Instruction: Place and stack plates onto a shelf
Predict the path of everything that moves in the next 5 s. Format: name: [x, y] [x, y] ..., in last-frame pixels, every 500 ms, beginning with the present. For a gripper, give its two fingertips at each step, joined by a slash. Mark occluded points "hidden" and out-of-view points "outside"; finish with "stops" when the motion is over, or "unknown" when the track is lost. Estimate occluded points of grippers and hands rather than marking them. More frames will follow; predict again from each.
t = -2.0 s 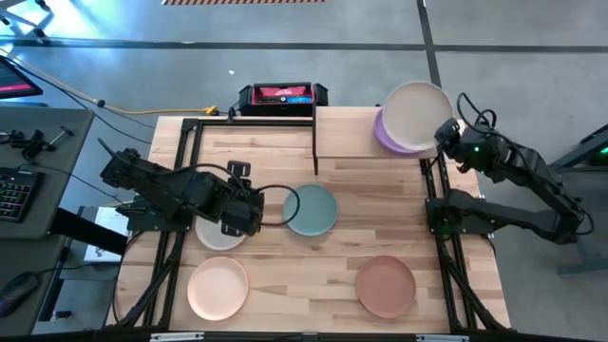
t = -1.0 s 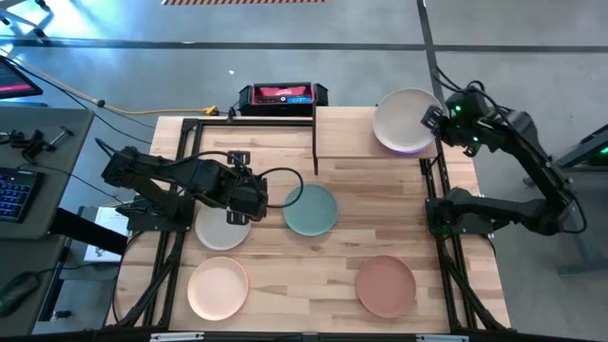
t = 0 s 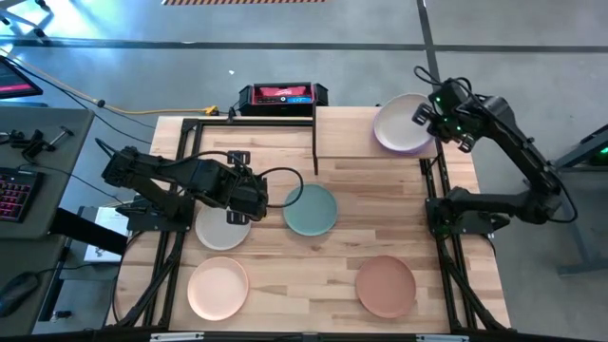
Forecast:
robot's left gripper: [252, 178]/[252, 188] [252, 178]/[252, 188] [252, 178]/[252, 188] [252, 181]/[251, 190] [247, 191]/[247, 200] [236, 204]/[237, 213] [233, 224]/[235, 232] [232, 235]/[236, 242] [247, 252]/[249, 260] stops
robot's right gripper: [431, 132]/[431, 132] [430, 131]/[432, 132] [428, 132]/[433, 135] [429, 141]/[436, 144] [410, 160]/[417, 161] [392, 176]/[399, 175] [381, 198]/[387, 196] [370, 221]/[375, 216] [369, 254]/[370, 246] [368, 266]/[367, 258] [367, 266]/[364, 259]

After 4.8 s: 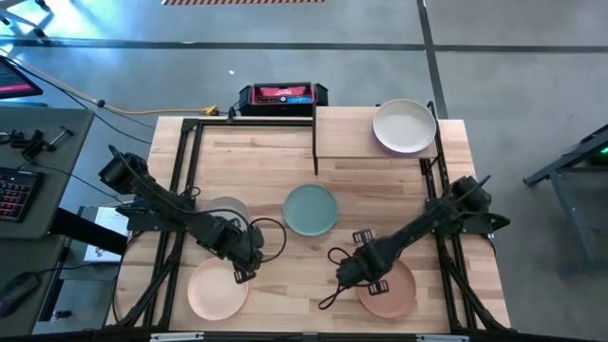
dusty rose plate: [386, 286] [386, 286] [386, 286] [378, 292] [366, 290] [350, 264] [337, 199] [341, 162] [344, 125] stops
robot's left gripper: [247, 252]/[249, 260] [247, 252]/[249, 260] [247, 252]/[249, 260] [247, 252]/[249, 260] [247, 252]/[249, 260] [247, 252]/[249, 260] [248, 250]/[250, 258] [250, 246]/[253, 254] [251, 244]/[254, 252] [253, 239]/[256, 247] [253, 239]/[256, 247]
robot's right gripper: [368, 267]/[366, 259] [365, 267]/[363, 260] [365, 265]/[364, 261] [368, 265]/[368, 265] [366, 258]/[366, 258] [362, 239]/[362, 239] [362, 185]/[362, 185] [368, 135]/[368, 135] [373, 117]/[373, 117] [368, 122]/[368, 122] [373, 120]/[373, 120]

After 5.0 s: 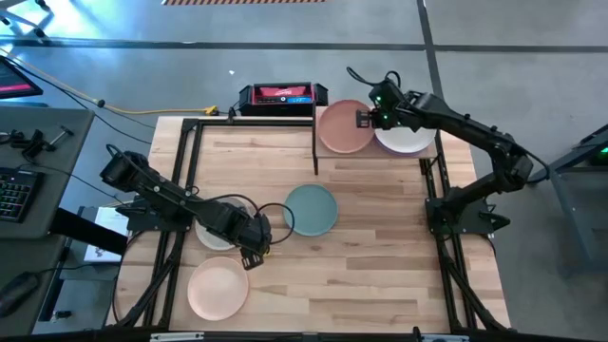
dusty rose plate: [346, 126] [344, 127] [343, 130] [342, 132] [343, 132] [343, 134] [341, 140] stops
robot's left gripper: [253, 239]/[256, 247] [253, 239]/[256, 247] [253, 240]/[256, 247] [253, 239]/[256, 247] [253, 239]/[256, 247] [254, 238]/[256, 246] [256, 231]/[260, 237] [256, 223]/[261, 230] stops
robot's right gripper: [373, 120]/[373, 120] [370, 120]/[370, 120] [369, 123]/[369, 123] [367, 125]/[367, 125] [368, 124]/[368, 124] [367, 125]/[367, 125] [364, 127]/[365, 127] [354, 129]/[358, 129] [339, 173]/[342, 172] [342, 173]/[345, 171] [342, 168]/[345, 166]

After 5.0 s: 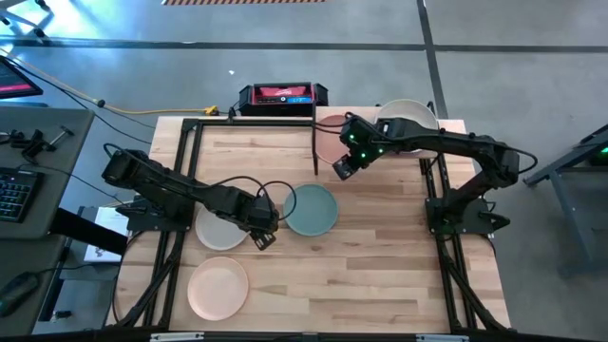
teal plate: [310, 210] [310, 210] [310, 210] [310, 210] [310, 210] [310, 210] [310, 210] [309, 210] [309, 213] [310, 222] [311, 237]
robot's left gripper: [258, 224]/[263, 231] [258, 224]/[263, 230] [258, 224]/[263, 230] [256, 227]/[261, 233] [236, 236]/[239, 243] [226, 248]/[229, 255] [223, 253]/[226, 260] stops
robot's right gripper: [342, 168]/[345, 166] [345, 158]/[349, 156] [341, 175]/[344, 173] [342, 203]/[345, 201] [339, 218]/[342, 215] [334, 222]/[340, 219] [331, 220]/[338, 217] [330, 215]/[337, 214] [331, 217]/[337, 215] [336, 220]/[337, 220] [336, 226]/[336, 226]

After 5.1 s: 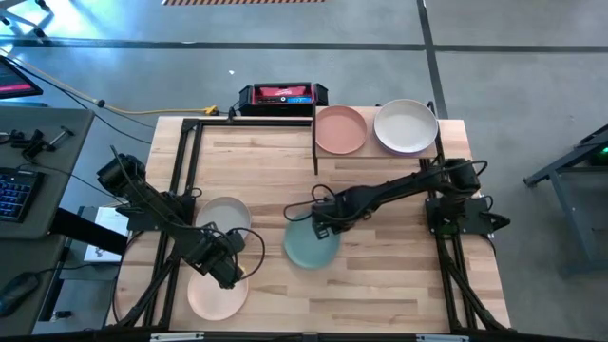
teal plate: [312, 240] [311, 232] [313, 201] [329, 163] [345, 125] [345, 120] [342, 124] stops
robot's left gripper: [224, 252]/[227, 260] [225, 250]/[229, 258] [229, 245]/[233, 253] [233, 238]/[237, 245] [237, 231]/[241, 238] [239, 225]/[244, 232] stops
robot's right gripper: [335, 227]/[336, 227] [335, 219]/[335, 219] [339, 190]/[339, 190] [360, 142]/[360, 142] [377, 115]/[377, 115] [370, 120]/[370, 120] [370, 119]/[370, 119] [366, 122]/[366, 122] [366, 122]/[366, 122] [365, 123]/[370, 123] [353, 133]/[357, 132]

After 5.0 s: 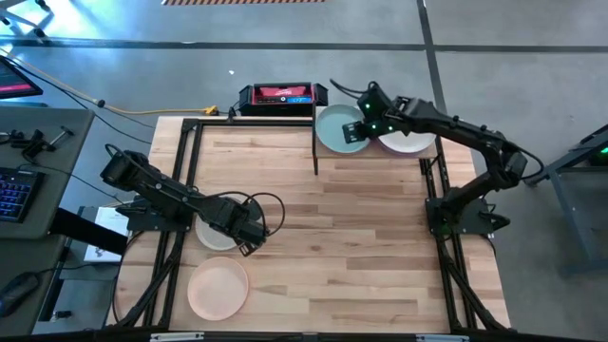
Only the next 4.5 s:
robot's left gripper: [239, 225]/[244, 232] [240, 223]/[245, 229] [240, 224]/[245, 231] [243, 225]/[248, 232] [236, 225]/[241, 232] [241, 238]/[245, 245] [236, 239]/[241, 245] [234, 240]/[239, 246] [238, 244]/[238, 244] [245, 242]/[245, 242]
robot's right gripper: [353, 133]/[357, 132] [351, 146]/[356, 144] [357, 145]/[362, 143] [345, 141]/[349, 139] [331, 137]/[335, 135] [339, 137]/[342, 135] [337, 145]/[341, 142] stops

